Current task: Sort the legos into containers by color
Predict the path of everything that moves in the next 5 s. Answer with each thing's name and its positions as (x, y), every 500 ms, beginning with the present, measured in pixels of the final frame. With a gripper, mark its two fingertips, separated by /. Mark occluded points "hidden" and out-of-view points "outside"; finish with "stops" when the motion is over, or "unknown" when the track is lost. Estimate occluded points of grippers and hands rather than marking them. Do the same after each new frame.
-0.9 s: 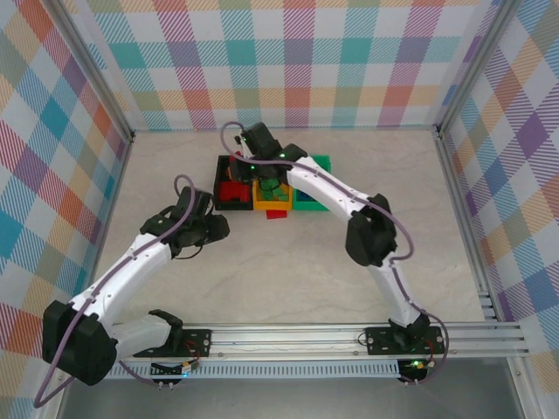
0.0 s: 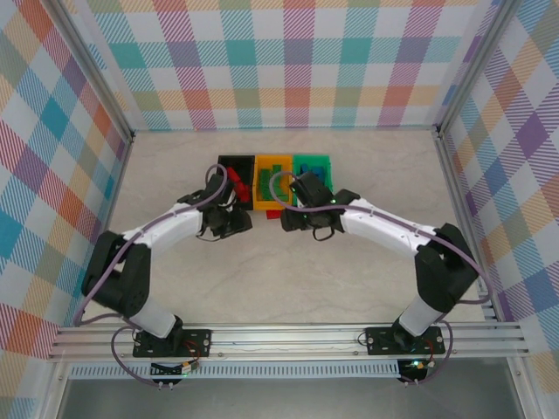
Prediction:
red rectangular lego brick: (276, 213) (276, 213) (276, 213) (278, 216) (280, 218) (282, 221) (275, 192) (238, 155) hidden (250, 165) (250, 165)
red lego brick: (233, 175) hidden (238, 164) (238, 164) (238, 164) (238, 164) (238, 164) hidden hidden (238, 164) (238, 164)
black bin: (234, 182) (241, 172) stops
yellow bin: (273, 182) (278, 174) stops
robot's left gripper: (236, 230)/(247, 227) (261, 203)/(271, 199) (265, 209)/(282, 207) (271, 208)/(288, 209) (277, 224)/(293, 226) (280, 223)/(286, 224) (268, 203)/(273, 204) (235, 162)/(242, 161) (233, 183)/(252, 180) (204, 203)/(227, 198) (161, 213)/(191, 199)
robot's right gripper: (286, 221)/(303, 218) (307, 230)/(326, 228) (311, 237)/(329, 236) (311, 236)/(329, 234) (309, 235)/(328, 234) (309, 236)/(328, 234) (307, 238)/(326, 236) (305, 236)/(324, 235) (315, 241)/(334, 241) (308, 239)/(328, 238) (308, 239)/(328, 238)

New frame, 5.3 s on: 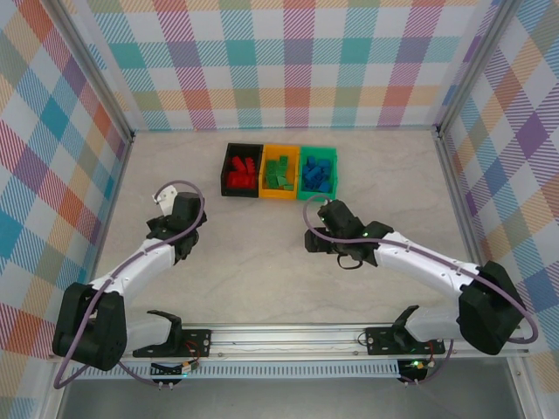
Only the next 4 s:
robot's left gripper: (158, 220)/(188, 206) (150, 222)/(180, 208) (153, 221)/(182, 209) (174, 207)/(203, 203) stops
robot's right gripper: (310, 240)/(330, 239) (317, 240)/(337, 238) (337, 224)/(362, 222) (350, 221)/(378, 219) (376, 201)/(412, 205) (382, 208)/(414, 211) (372, 204)/(401, 205) (366, 203)/(394, 202) (366, 203)/(394, 202)

